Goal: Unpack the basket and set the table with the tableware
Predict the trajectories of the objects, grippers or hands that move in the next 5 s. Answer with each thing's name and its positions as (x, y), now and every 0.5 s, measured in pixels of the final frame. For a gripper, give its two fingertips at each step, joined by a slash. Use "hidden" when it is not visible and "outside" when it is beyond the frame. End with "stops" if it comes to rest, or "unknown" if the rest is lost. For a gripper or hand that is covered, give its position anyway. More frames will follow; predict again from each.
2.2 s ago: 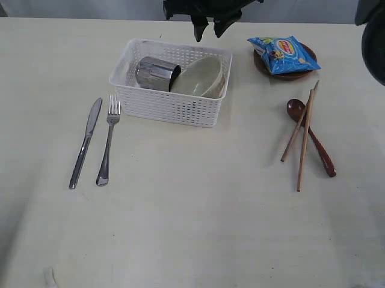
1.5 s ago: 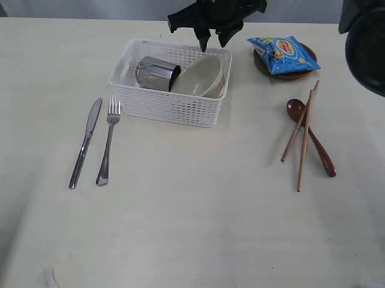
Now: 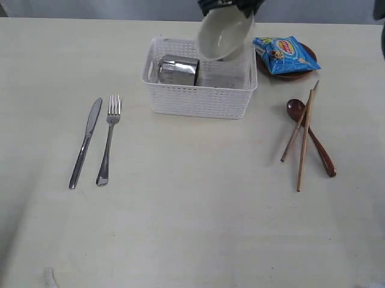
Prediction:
white bowl: (224, 33) (197, 91) (169, 148) stops
steel cup: (179, 71) (179, 71) (179, 71) (179, 71) (179, 71) (179, 71) (179, 71) (188, 61) (209, 41) (149, 24) (105, 44)
robot's right gripper: (247, 12)/(249, 11) (179, 4)/(182, 4) (194, 133)/(196, 133) (194, 133)/(196, 133) (191, 137)/(199, 135) (182, 86)/(202, 83) (184, 19)/(203, 24) (179, 65)/(194, 73) (197, 30)/(200, 31) (118, 36)/(121, 35) (81, 37)/(84, 35)

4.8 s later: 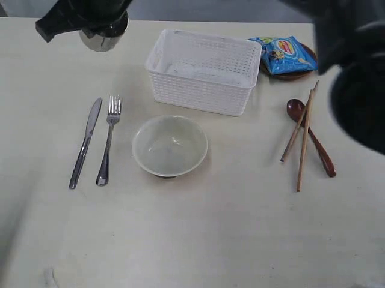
steel cup: (103, 30) (107, 65) (116, 58) (117, 68) (117, 69) (115, 70) (112, 66) (110, 63) stops
robot's right gripper: (87, 33)/(90, 31) (92, 72)/(95, 70) (98, 65)/(100, 64) (103, 73)/(105, 72) (103, 74)/(105, 73) (91, 70)/(106, 63) (92, 57)/(106, 51) (87, 59)/(102, 54) (84, 13)/(84, 13) outside outside

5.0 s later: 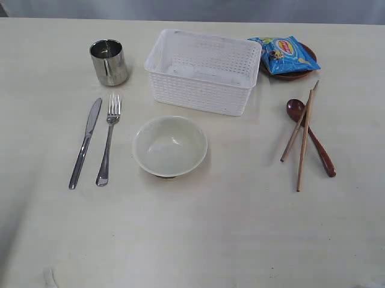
dark wooden spoon: (311, 137) (311, 137) (311, 137) (311, 137) (311, 137) (311, 137) (312, 137) (313, 135) (309, 128) (302, 125) (298, 124)
wooden chopstick: (305, 140) (305, 140) (305, 140) (305, 140) (305, 140) (305, 140) (305, 140) (303, 139) (298, 135) (289, 138) (286, 142)
wooden chopstick: (300, 121) (300, 121) (300, 121) (300, 121) (300, 121) (300, 121) (300, 121) (300, 121) (288, 118) (262, 119) (243, 124)
robot's right gripper: outside outside outside (316, 74)/(316, 74) (319, 128)/(319, 128) (315, 130)/(321, 130) (311, 135)/(332, 132) (316, 145)/(323, 143) (306, 137)/(312, 136) (304, 134)/(310, 132) (310, 132)/(316, 130)

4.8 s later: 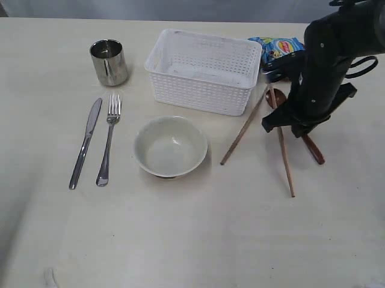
dark wooden spoon: (295, 125) (303, 122) (305, 82) (233, 110) (219, 126) (205, 142) (191, 158) stops
wooden chopstick: (282, 141) (293, 145) (287, 145) (287, 145) (287, 145) (287, 145) (287, 145) (287, 145) (287, 145) (288, 145) (296, 125)
robot's right gripper: (299, 134)/(304, 131) (306, 130)/(312, 128) (304, 91)/(311, 89) (235, 125)/(241, 121) (198, 158)/(203, 153) (192, 163)/(206, 152) (221, 106)/(241, 95) (293, 121)/(316, 119) (288, 141)/(310, 141) (283, 146)/(302, 147) (290, 144)/(293, 144)

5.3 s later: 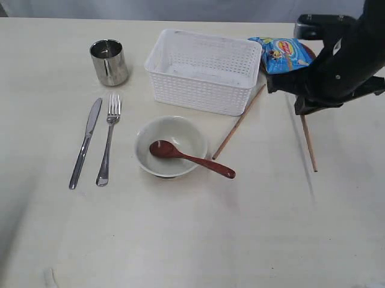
white plastic basket: (203, 72) (203, 72) (203, 72) (203, 72) (203, 72) (203, 72) (203, 65) (202, 58) stops
wooden chopstick: (301, 113) (205, 122) (172, 151) stops
robot's right gripper: (298, 111)/(302, 111) (202, 121)/(205, 120) (169, 149)/(172, 148) (171, 150)/(174, 149) (164, 147)/(182, 141) (220, 84)/(240, 74) (276, 115)/(282, 114) (232, 74)/(232, 74) (252, 107)/(253, 107) (242, 111)/(253, 115) (235, 122)/(249, 129)

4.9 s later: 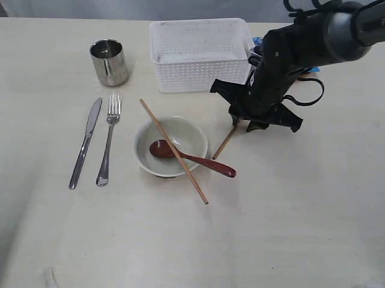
wooden chopstick: (239, 122) (244, 124) (252, 128) (269, 139) (244, 94) (190, 104) (178, 123) (183, 124) (183, 129) (183, 133) (183, 134)
robot's right gripper: (235, 122)/(250, 129) (235, 122)/(249, 128) (253, 134)/(263, 137) (269, 139)/(272, 139) (240, 95)/(243, 95) (189, 107)/(192, 106) (171, 120)/(174, 120) (181, 124)/(184, 123) (181, 129)/(184, 128) (180, 133)/(183, 132) (181, 134)/(184, 133)

